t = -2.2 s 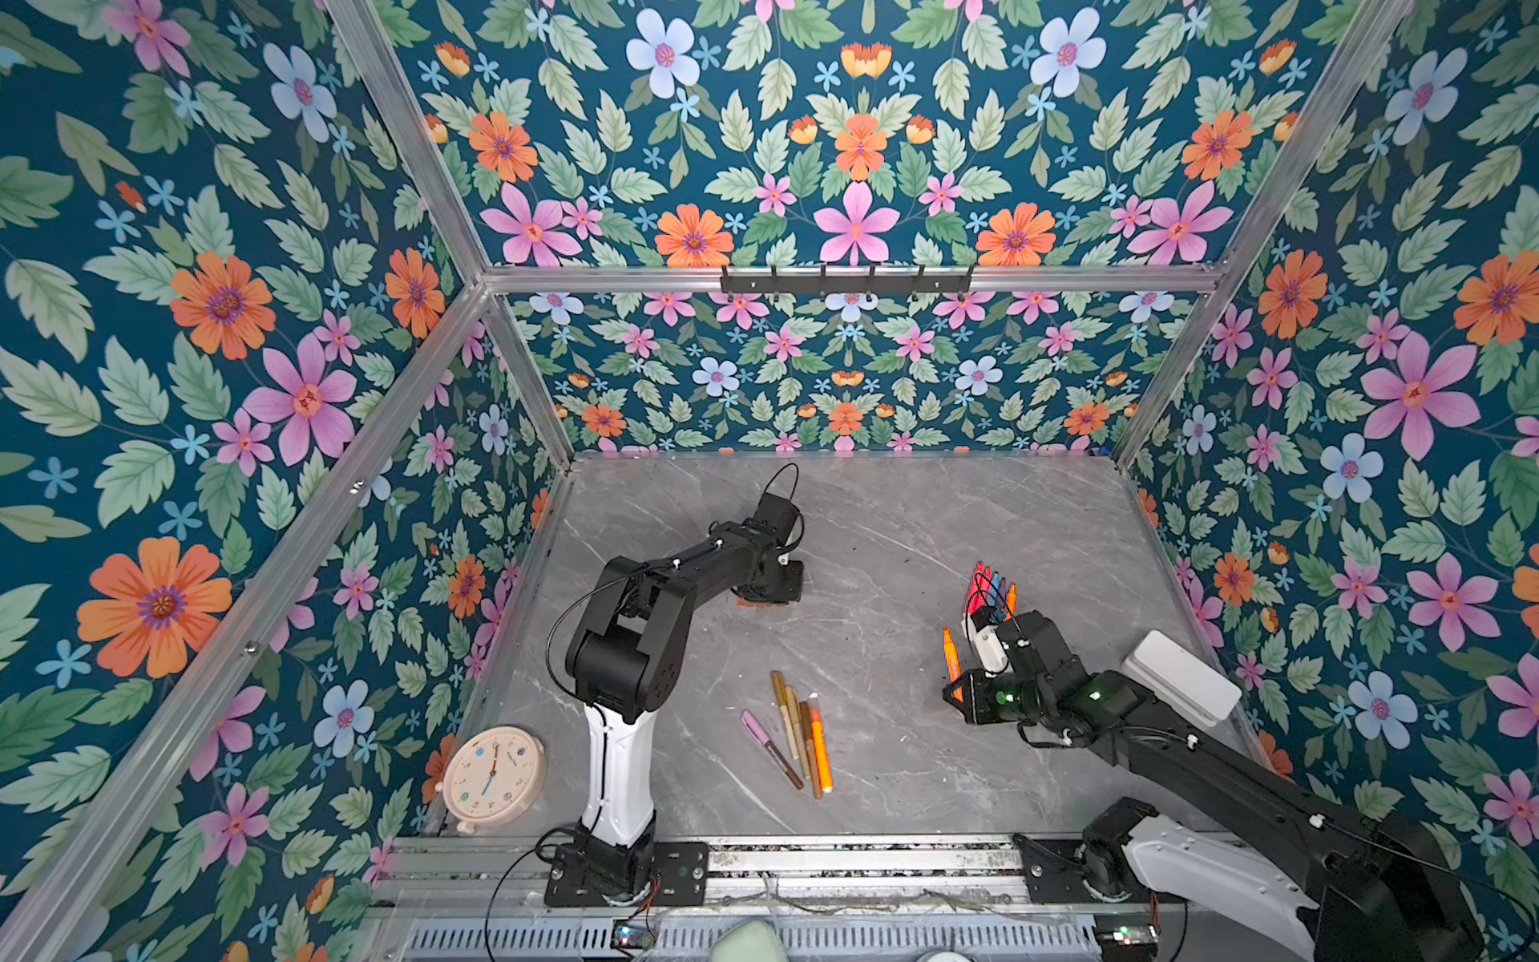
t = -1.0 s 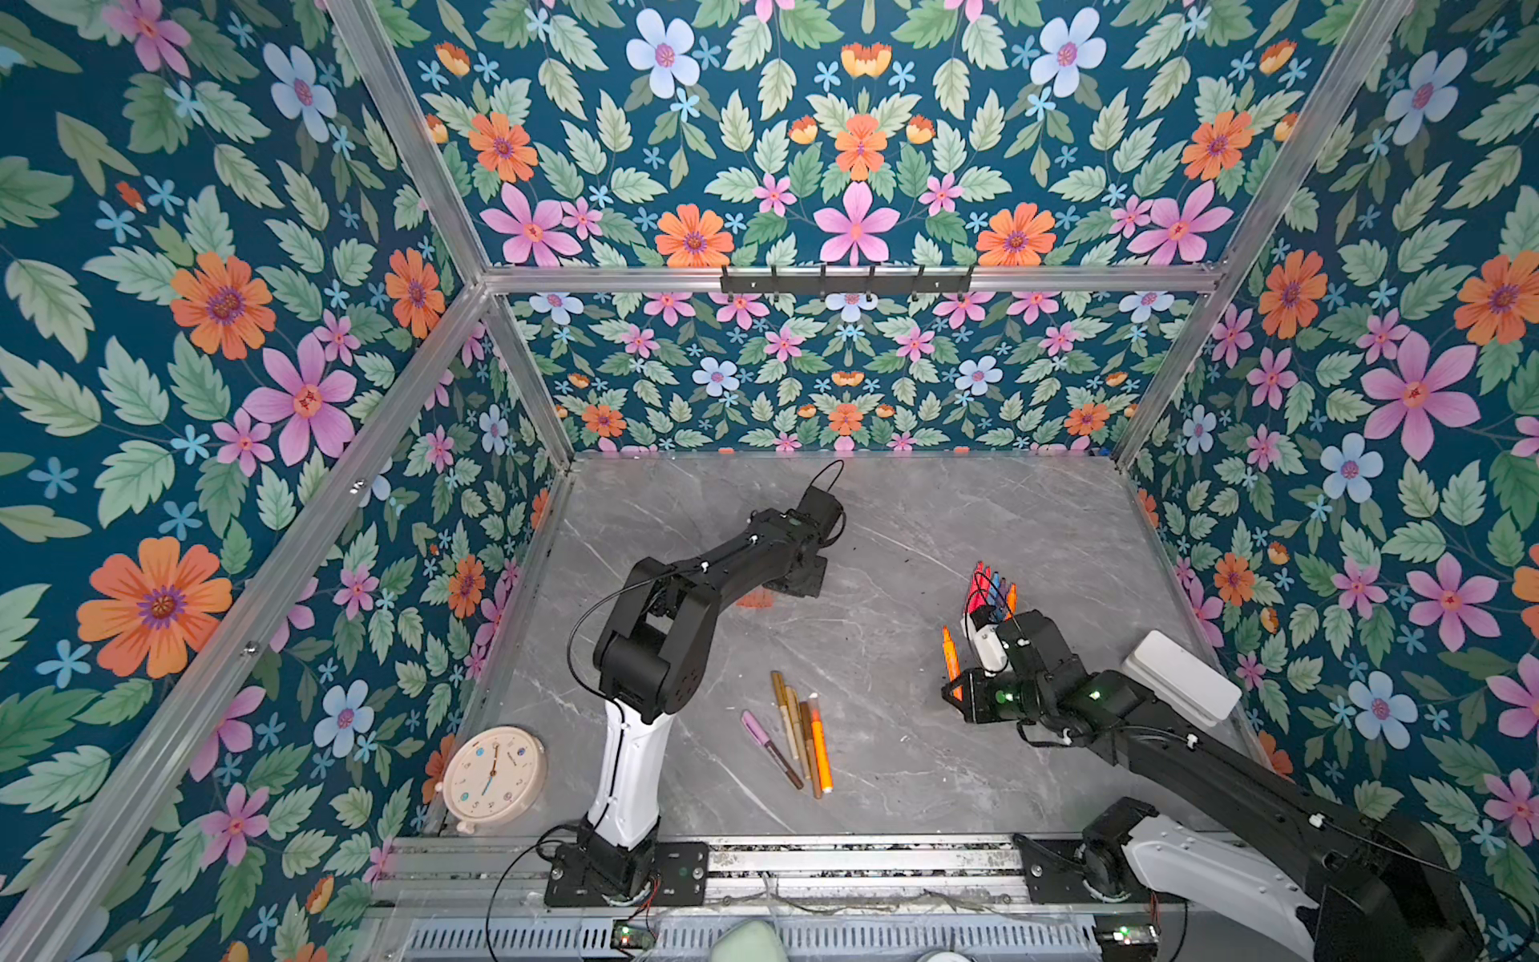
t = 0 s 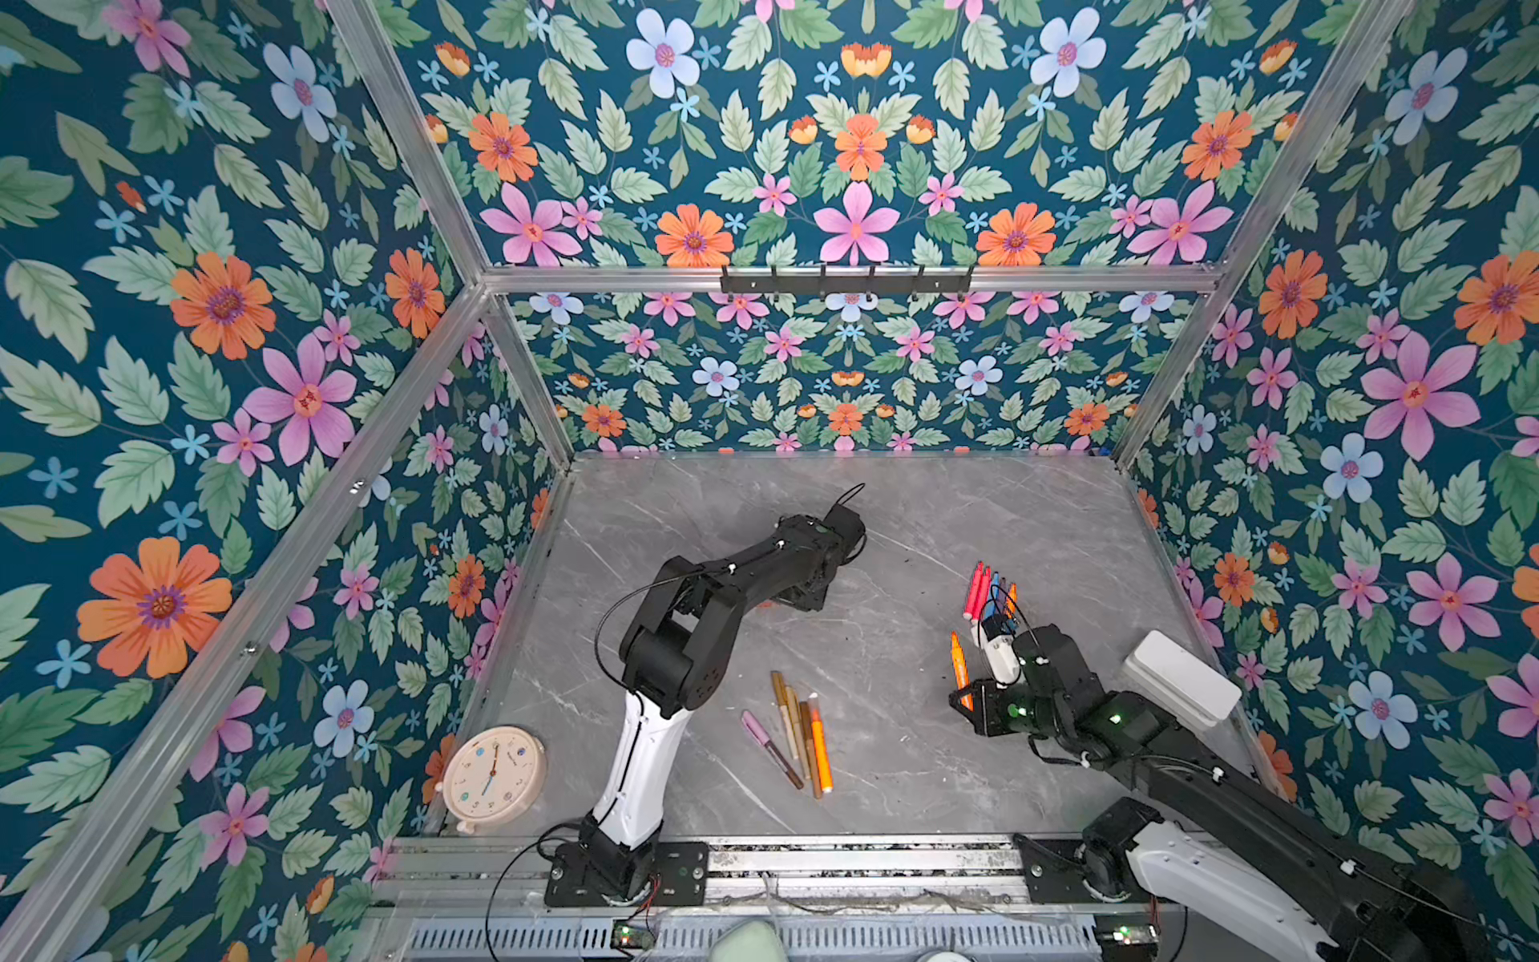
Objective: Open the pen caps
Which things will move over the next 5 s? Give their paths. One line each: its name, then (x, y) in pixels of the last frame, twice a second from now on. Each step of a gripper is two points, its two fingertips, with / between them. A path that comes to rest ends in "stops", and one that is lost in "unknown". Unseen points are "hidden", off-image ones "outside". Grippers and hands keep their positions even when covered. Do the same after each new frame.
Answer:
orange marker: (962, 673) (1005, 645) (1055, 615) (1045, 612) (1033, 612) (1026, 613) stops
robot's left gripper: (774, 594)/(790, 599) (794, 581)/(807, 585) (805, 590)/(817, 591) (795, 587)/(808, 589) (785, 591)/(798, 593) (789, 592)/(803, 593) (801, 568)/(815, 569) (801, 566)/(815, 567) (789, 542)/(804, 542) (749, 559)/(768, 557) (737, 582)/(756, 579)
robot's right gripper: (951, 700)/(958, 699) (991, 655)/(998, 657) (1039, 623)/(1045, 629) (1030, 621)/(1036, 627) (1024, 618)/(1031, 623) (1020, 621)/(1026, 626) (1014, 627)/(1030, 639) (1011, 613)/(1037, 633) (899, 640)/(930, 639) (828, 734)/(856, 722) (832, 747)/(857, 738)

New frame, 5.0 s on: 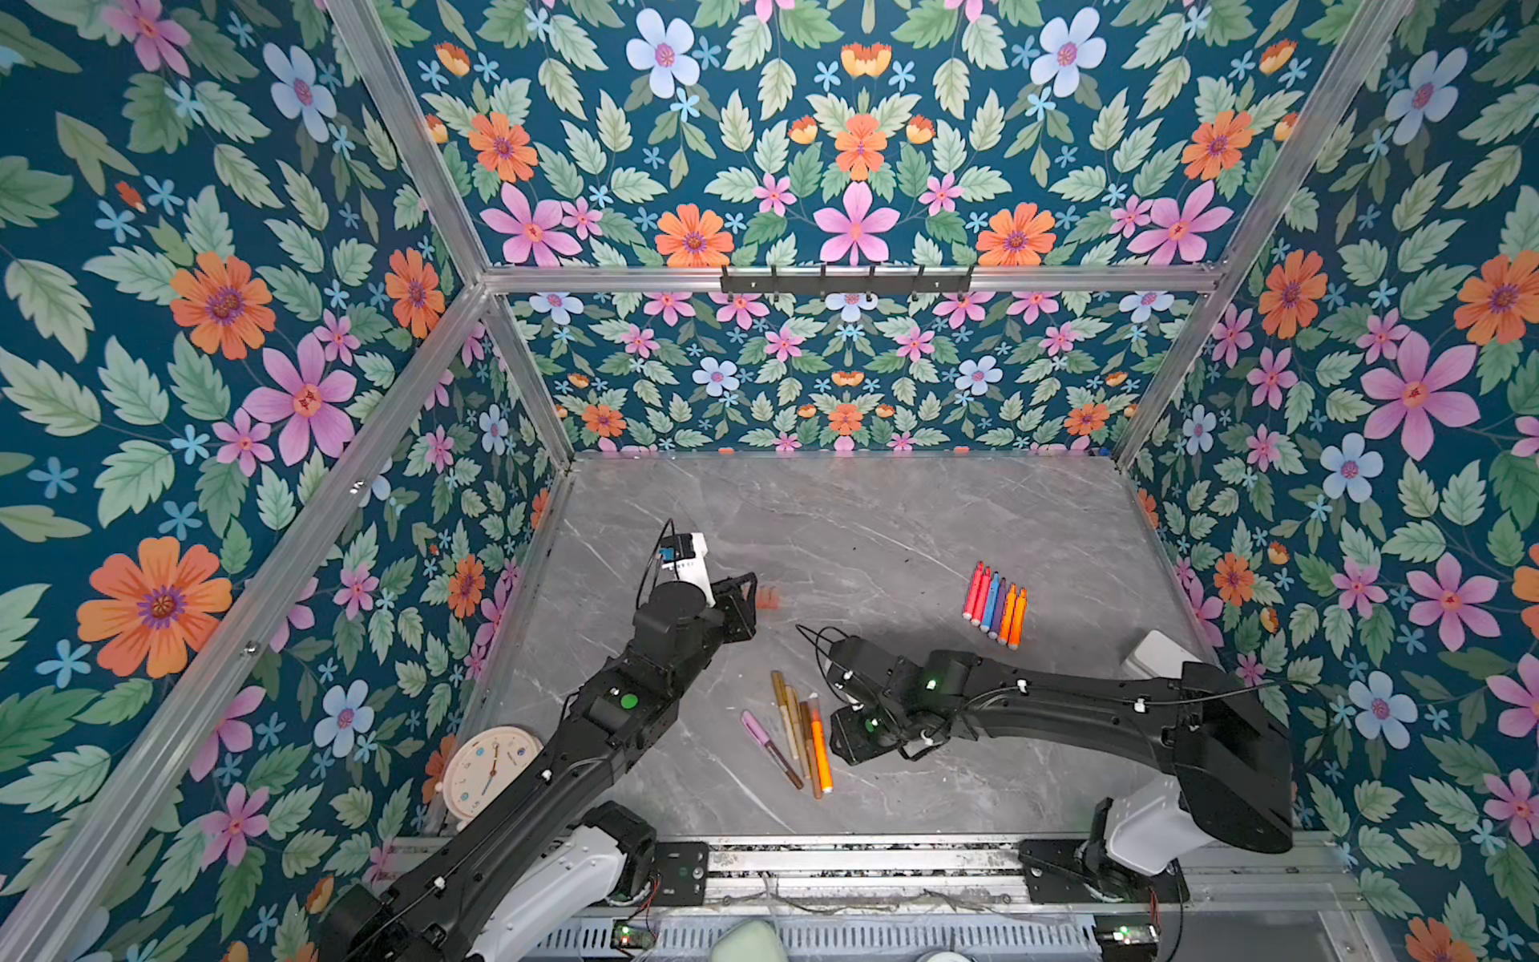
orange marker: (820, 746) (820, 746) hidden hidden hidden hidden (931, 695) (931, 690) (933, 686) (923, 677) (923, 699)
translucent orange cap: (813, 700) hidden hidden hidden hidden hidden (921, 652) (924, 646) (928, 643) (920, 634) (890, 585)
robot's left gripper: (737, 582)/(756, 579) (748, 555)/(768, 555) (746, 558)/(766, 558) (746, 563)/(766, 564) (762, 564)/(781, 564) (811, 572)/(832, 573) (884, 611)/(903, 610) (923, 632)/(938, 630) (938, 636)/(938, 636) (938, 636)/(941, 636) (891, 539)/(895, 538)
robot's right gripper: (832, 747)/(857, 738) (820, 763)/(838, 757) (833, 764)/(851, 758) (821, 766)/(839, 760) (853, 757)/(864, 755) (918, 728)/(924, 728) (931, 715)/(937, 715) (934, 711)/(939, 710) (934, 707)/(940, 706) (927, 704)/(930, 704) (915, 721)/(922, 720)

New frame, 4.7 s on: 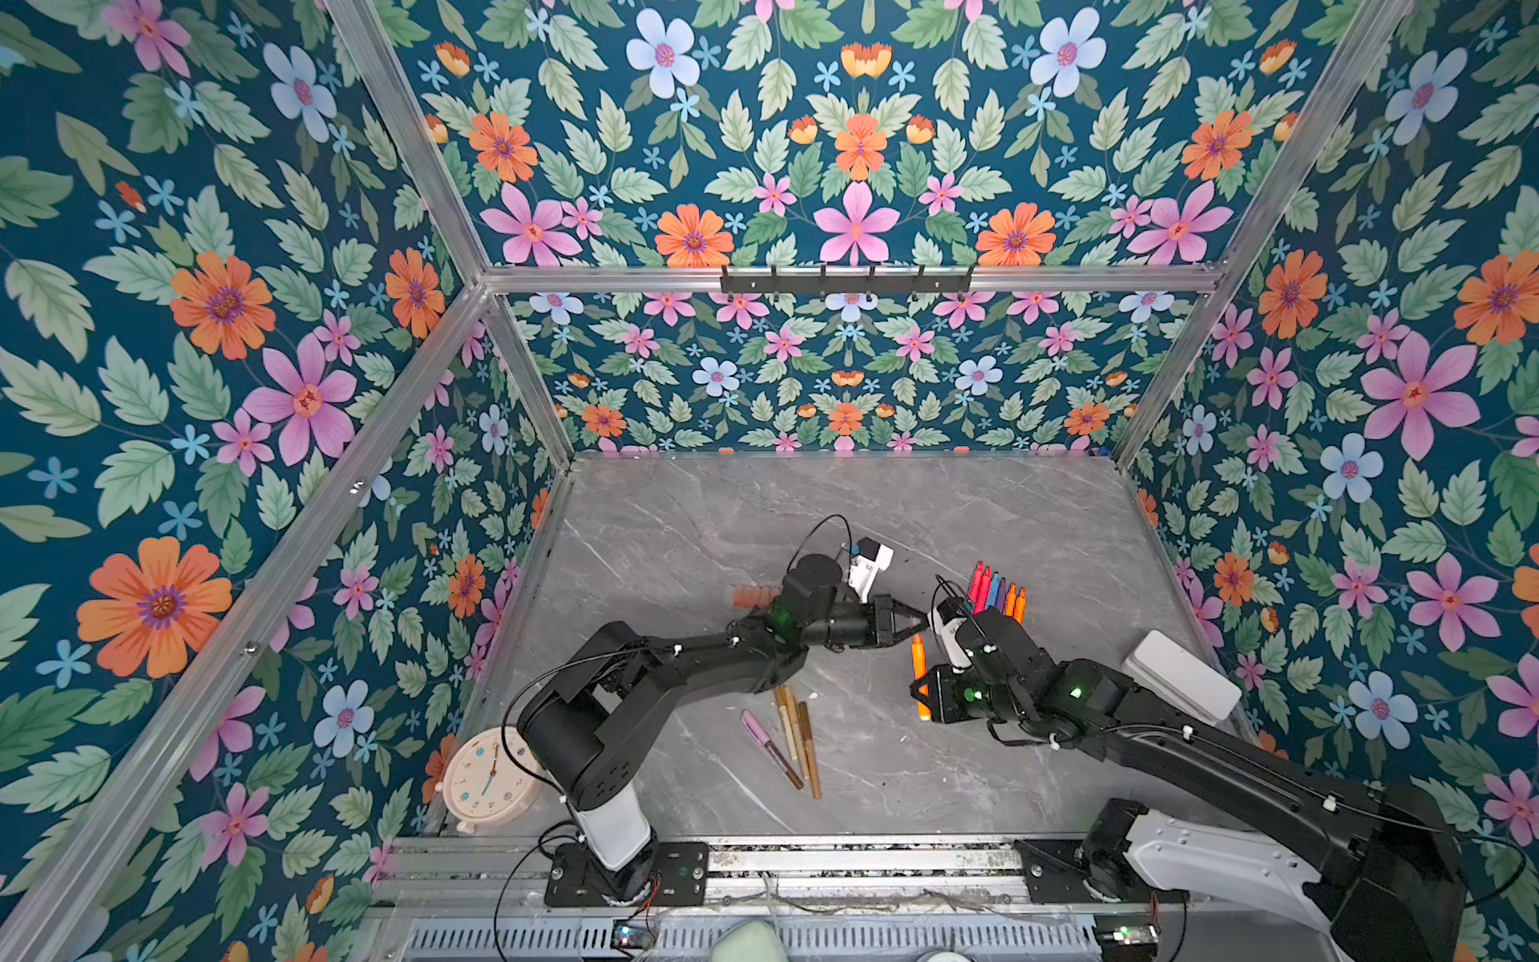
orange marker: (919, 673) (926, 717) (932, 715) (938, 714) (944, 716) (946, 714) (968, 697) (1024, 660) (1053, 649) (1038, 636) (1036, 640)
translucent orange cap: (916, 630) (873, 556) hidden hidden hidden hidden hidden hidden hidden hidden hidden
robot's left gripper: (924, 617)/(927, 616) (877, 539)/(881, 538) (809, 585)/(816, 586) (781, 601)/(793, 603) (780, 595)/(799, 599) (792, 598)/(794, 599) (779, 592)/(804, 598) (781, 590)/(807, 596) (810, 582)/(837, 586) (815, 578)/(840, 581) (782, 570)/(808, 570)
robot's right gripper: (915, 695)/(921, 694) (921, 734)/(928, 733) (931, 736)/(938, 736) (933, 733)/(940, 733) (939, 733)/(946, 733) (943, 732)/(950, 733) (945, 732)/(952, 732) (1028, 667)/(1033, 671) (1046, 648)/(1051, 652) (1024, 626)/(1048, 644) (942, 645)/(968, 649)

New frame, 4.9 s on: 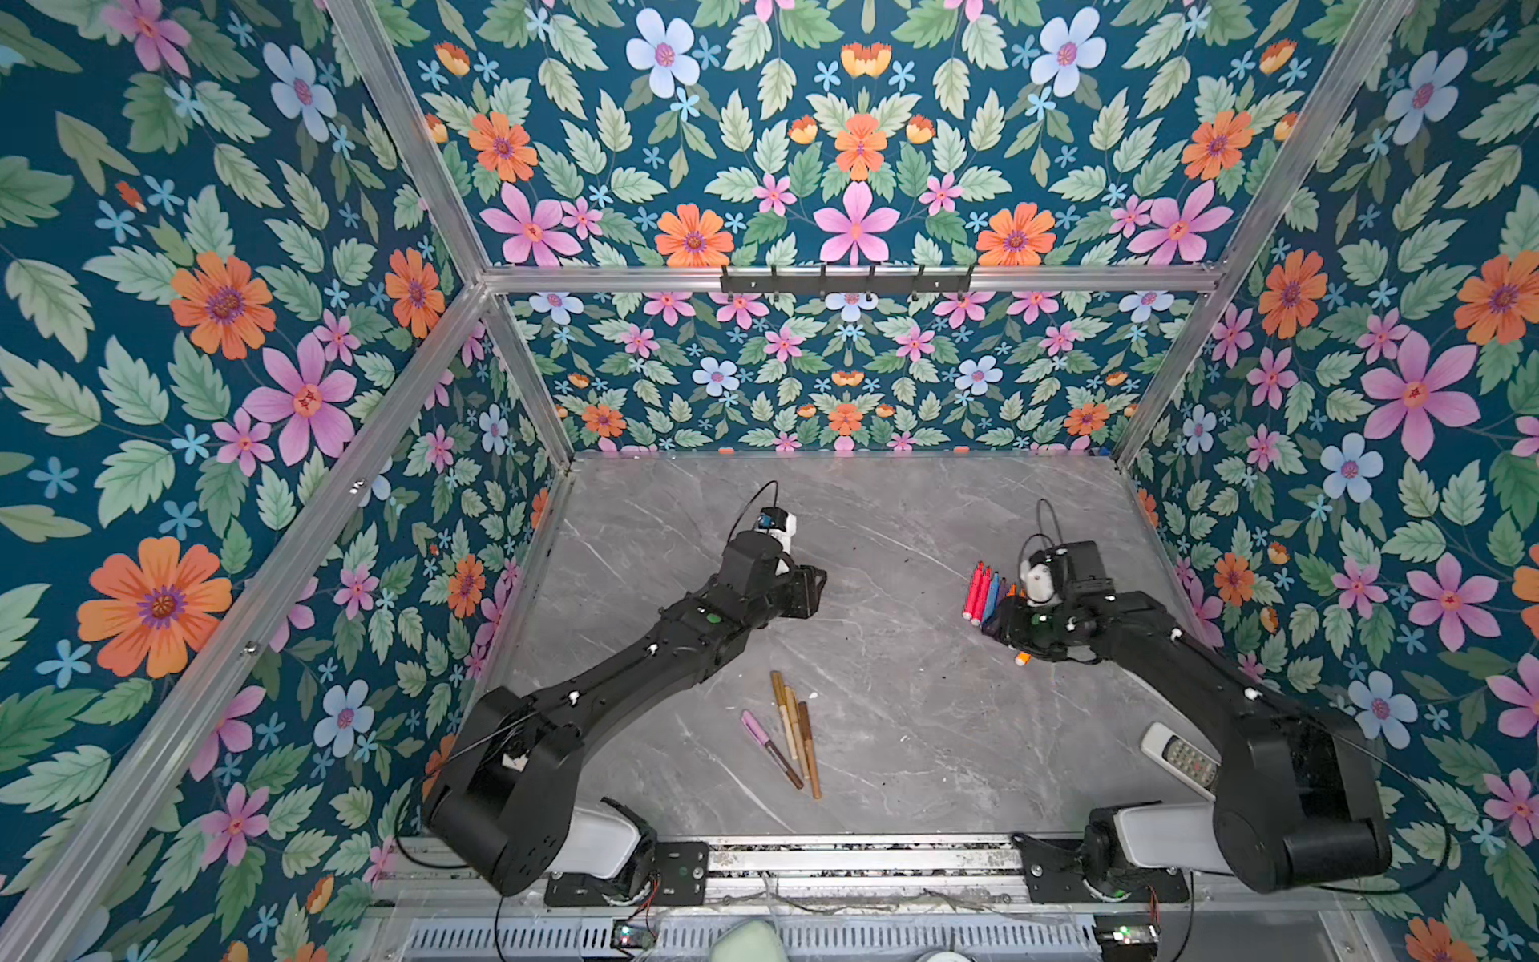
brown pen: (808, 748) (808, 748) (813, 748) hidden hidden (890, 702) (918, 678) (929, 666) (926, 666) (935, 681) (946, 699)
brown pen cap: (803, 719) (803, 719) hidden hidden hidden (880, 673) (911, 649) (925, 637) (924, 635) (894, 614) (857, 589)
robot's left gripper: (799, 576)/(824, 577) (716, 556)/(744, 551) (714, 561)/(743, 557) (718, 563)/(747, 559) (721, 559)/(750, 555) (784, 550)/(818, 551) (888, 593)/(906, 590) (913, 616)/(930, 614) (931, 620)/(932, 620) (930, 620)/(933, 619) (866, 545)/(869, 543)
robot's right gripper: (982, 628)/(1007, 638) (810, 750)/(830, 742) (807, 762)/(823, 756) (822, 772)/(845, 764) (837, 773)/(849, 768) (893, 743)/(898, 741) (925, 717)/(930, 717) (927, 690)/(932, 689) (927, 690)/(931, 689) (922, 686)/(925, 686) (909, 720)/(913, 720)

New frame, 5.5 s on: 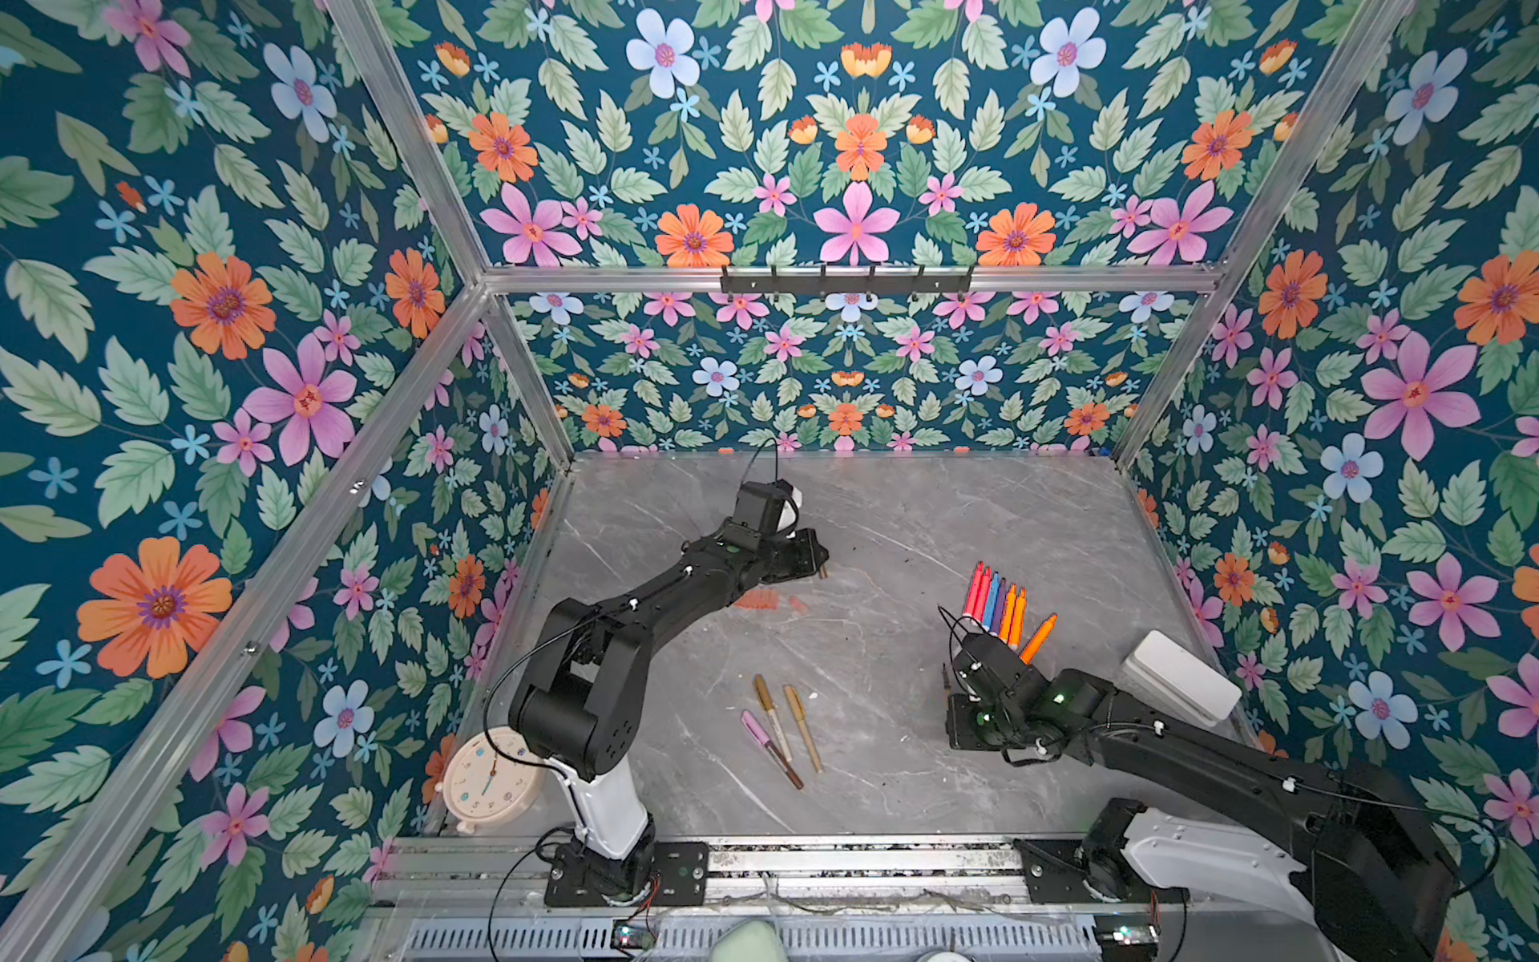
brown pen cap: (820, 563) (813, 582) (805, 600) (798, 618) (798, 618) (798, 618) (798, 618) (798, 618) hidden hidden hidden
tan pen: (803, 729) (803, 729) (803, 729) (803, 729) hidden hidden hidden hidden hidden (918, 673) (916, 669)
tan pen cap: (794, 702) (794, 702) (794, 702) (794, 702) hidden hidden hidden hidden hidden (909, 647) (911, 642)
robot's left gripper: (827, 558)/(831, 557) (812, 615)/(817, 616) (797, 613)/(813, 615) (792, 579)/(812, 581) (741, 555)/(763, 553) (738, 555)/(760, 553) (740, 554)/(763, 552) (754, 553)/(776, 552) (827, 575)/(849, 576) (909, 614)/(921, 615) (919, 608)/(922, 608)
robot's right gripper: (948, 728)/(954, 729) (963, 739)/(969, 740) (948, 728)/(978, 730) (895, 736)/(916, 732) (789, 742)/(808, 734) (803, 747)/(819, 740) (812, 749)/(829, 741) (828, 744)/(833, 742) (900, 704)/(904, 703) (920, 682)/(924, 681) (914, 683)/(919, 682)

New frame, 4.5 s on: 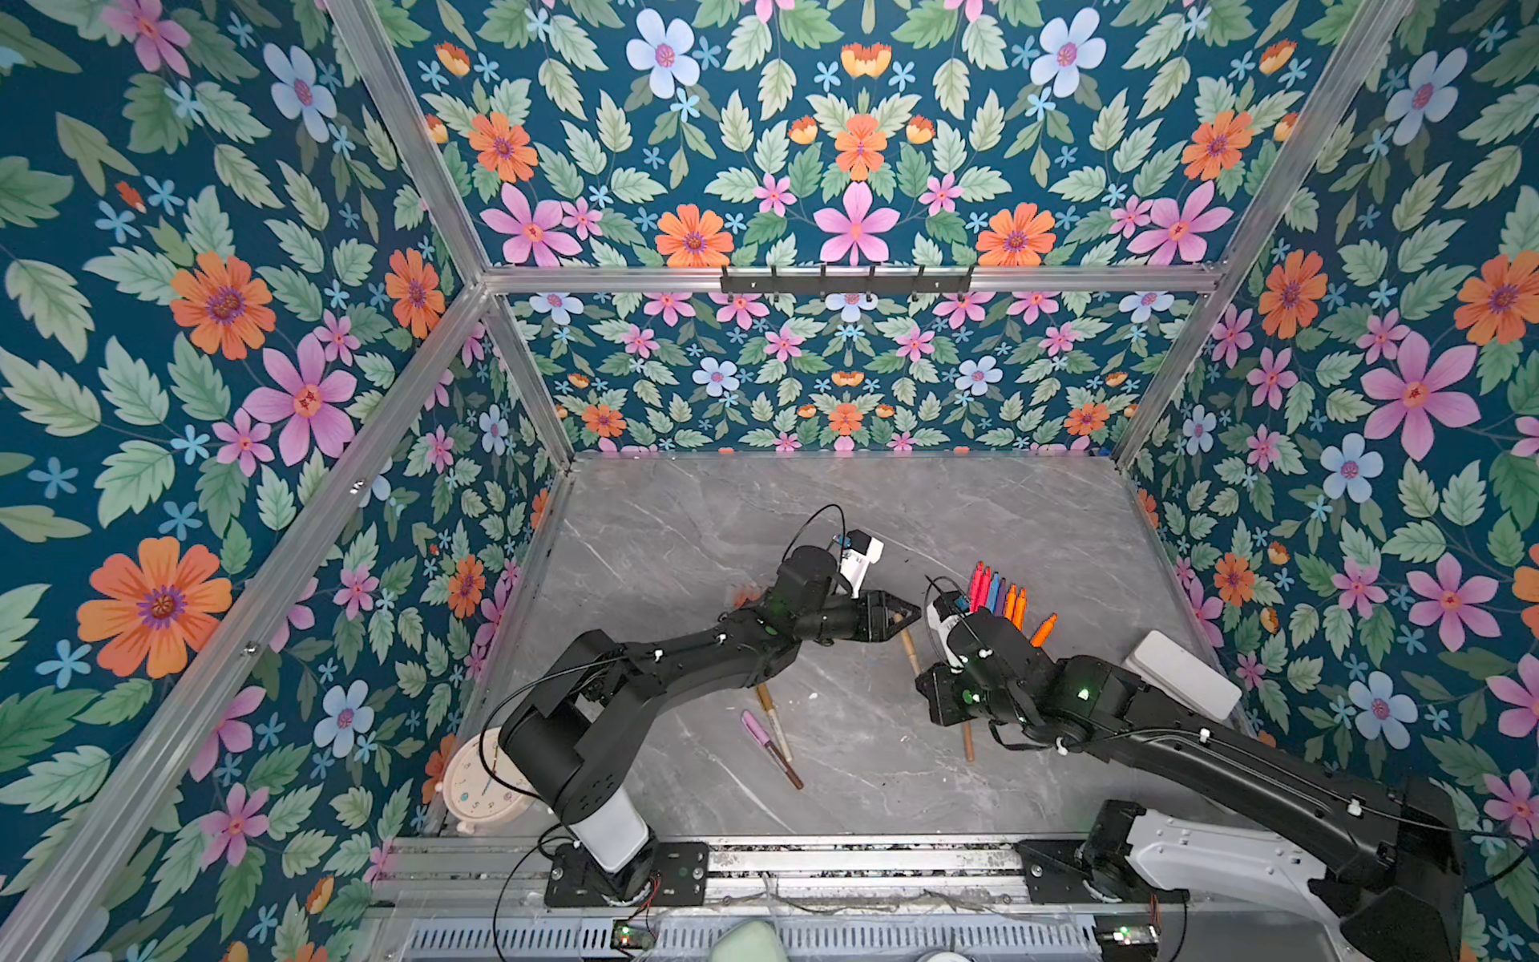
tan pen: (919, 673) (916, 669) (903, 707) (919, 720) (938, 731) stops
tan pen cap: (909, 647) (911, 642) (867, 570) (842, 589) (819, 614) stops
robot's left gripper: (907, 614)/(920, 615) (919, 609)/(922, 609) (863, 541)/(866, 540) (832, 566)/(837, 566) (819, 603)/(825, 604) (814, 606)/(820, 608) (802, 594)/(821, 600) (732, 547)/(763, 546) (719, 547)/(749, 546) (721, 546)/(752, 545) (731, 538)/(769, 538)
robot's right gripper: (919, 683)/(923, 681) (915, 684)/(919, 682) (902, 722)/(906, 721) (934, 737)/(939, 737) (945, 729)/(969, 730) (944, 724)/(974, 726) (928, 727)/(957, 726) (787, 735)/(806, 728) (780, 732)/(796, 725) (797, 746)/(814, 737) (837, 723)/(841, 721)

